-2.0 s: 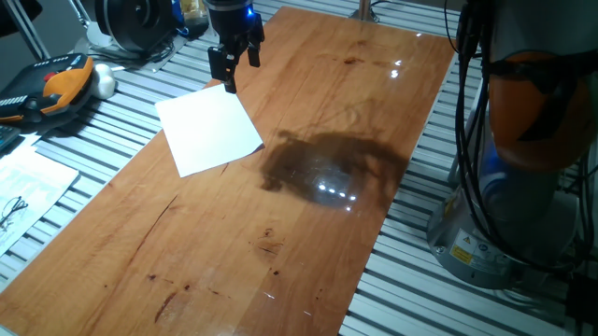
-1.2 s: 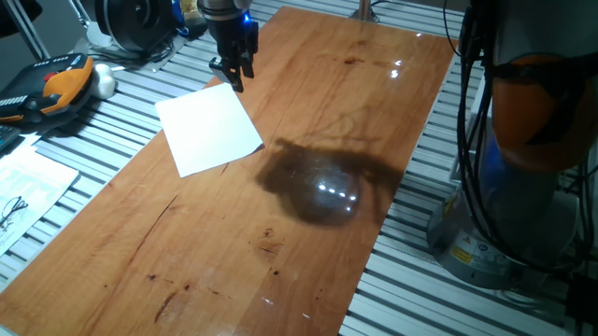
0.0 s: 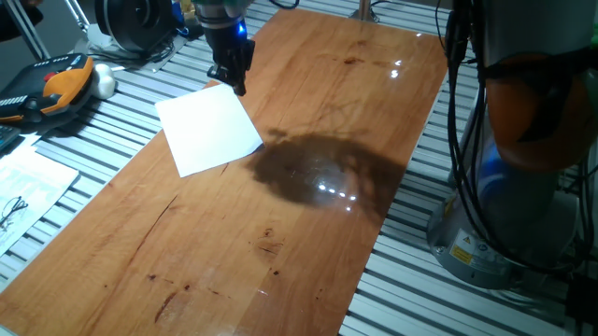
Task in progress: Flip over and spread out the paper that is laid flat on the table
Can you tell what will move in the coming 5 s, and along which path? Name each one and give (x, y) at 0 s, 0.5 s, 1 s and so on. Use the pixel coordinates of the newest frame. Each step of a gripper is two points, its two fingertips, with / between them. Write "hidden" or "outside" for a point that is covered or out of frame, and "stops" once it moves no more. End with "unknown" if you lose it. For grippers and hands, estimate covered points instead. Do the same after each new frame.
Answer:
gripper: (239, 91)/(239, 91) (240, 105)/(240, 105) (246, 114)/(246, 114) (257, 120)/(257, 120) (259, 127)/(259, 127) (264, 127)/(264, 127) (264, 130)/(264, 130) (264, 130)/(264, 130) (264, 132)/(264, 132) stops

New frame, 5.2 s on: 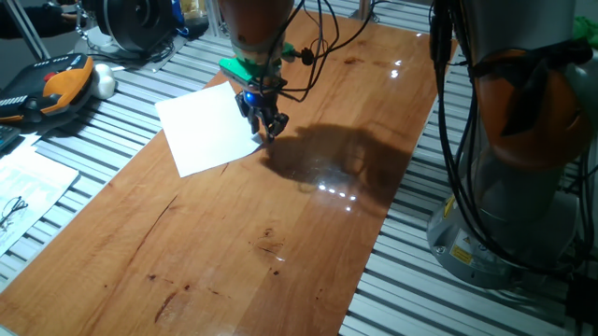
white paper sheet: (207, 128) (207, 128) (207, 128) (207, 128) (207, 128) (207, 128) (206, 129) (205, 131) (206, 133) (211, 136) (218, 139)
gripper: (256, 131)/(268, 139) (254, 135)/(267, 143) (256, 137)/(265, 142) (256, 139)/(265, 145) (256, 139)/(266, 144) (258, 142)/(261, 143) (258, 142)/(259, 142) (258, 133)/(258, 133) (261, 118)/(261, 118) (264, 99)/(264, 99) (262, 85)/(262, 85)

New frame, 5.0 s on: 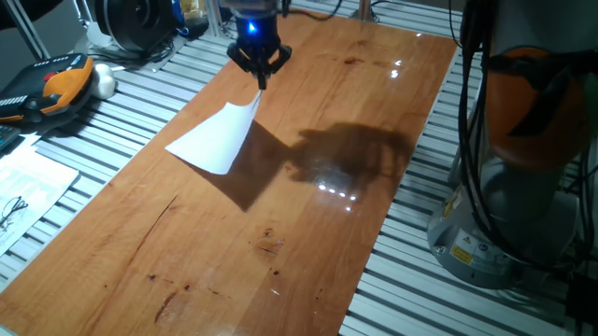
white paper sheet: (218, 139) (224, 142) (237, 142) (245, 143) (249, 144) (250, 144) (264, 135) (284, 121) (302, 105) (314, 97) (320, 94)
gripper: (263, 85)/(263, 85) (262, 77)/(262, 77) (270, 75)/(270, 75) (272, 75)/(272, 75) (272, 74)/(272, 74) (272, 75)/(272, 75) (274, 71)/(274, 71) (285, 41)/(285, 41) (300, 23)/(300, 23) (312, 16)/(312, 16) (311, 17)/(311, 17)

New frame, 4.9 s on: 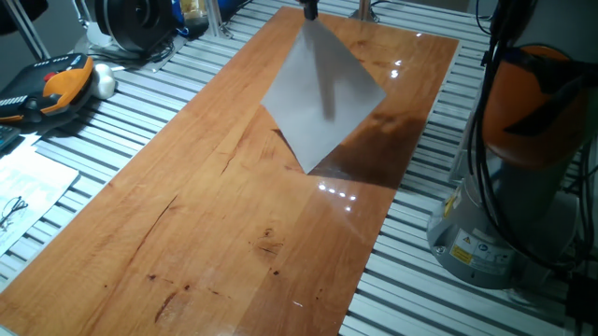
white paper sheet: (320, 94) (320, 94) (322, 91) (327, 85) (333, 70) (334, 72) (304, 91) (300, 98) (300, 101) (299, 114) (300, 117)
gripper: (311, 17)/(311, 17) (311, 16)/(311, 16) (312, 16)/(312, 16) (316, 6)/(316, 6) outside (309, 6)/(309, 6) (298, 24)/(298, 24) (293, 36)/(293, 36) (292, 40)/(292, 40) (289, 59)/(289, 59) (289, 64)/(289, 64)

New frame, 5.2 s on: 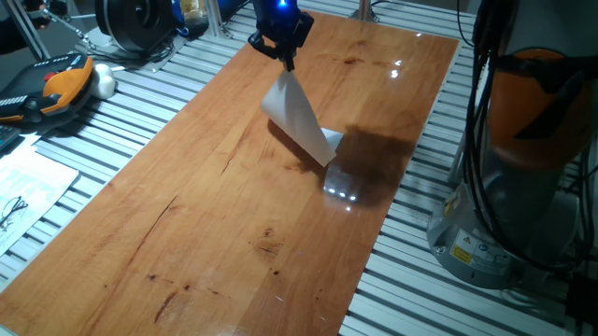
white paper sheet: (300, 119) (302, 119) (306, 118) (305, 126) (304, 135) (306, 140) (309, 141) (310, 143) (311, 145) (310, 149) (310, 152)
gripper: (289, 67)/(289, 67) (289, 67)/(289, 67) (289, 68)/(289, 68) (284, 71)/(284, 71) (267, 90)/(267, 90) (263, 111)/(263, 111) (263, 116)/(263, 116) (265, 135)/(265, 135) (268, 143)/(268, 143) (270, 145)/(270, 145) (262, 144)/(278, 139)

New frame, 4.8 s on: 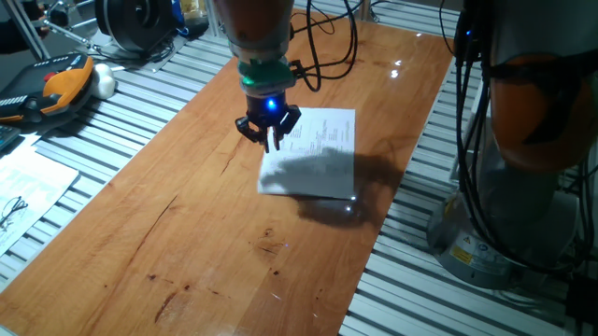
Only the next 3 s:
gripper: (267, 148)/(274, 146) (263, 131)/(277, 125) (274, 102)/(275, 102) (277, 90)/(277, 90) (284, 85)/(284, 85) (289, 83)/(289, 83) (292, 85)/(292, 85)

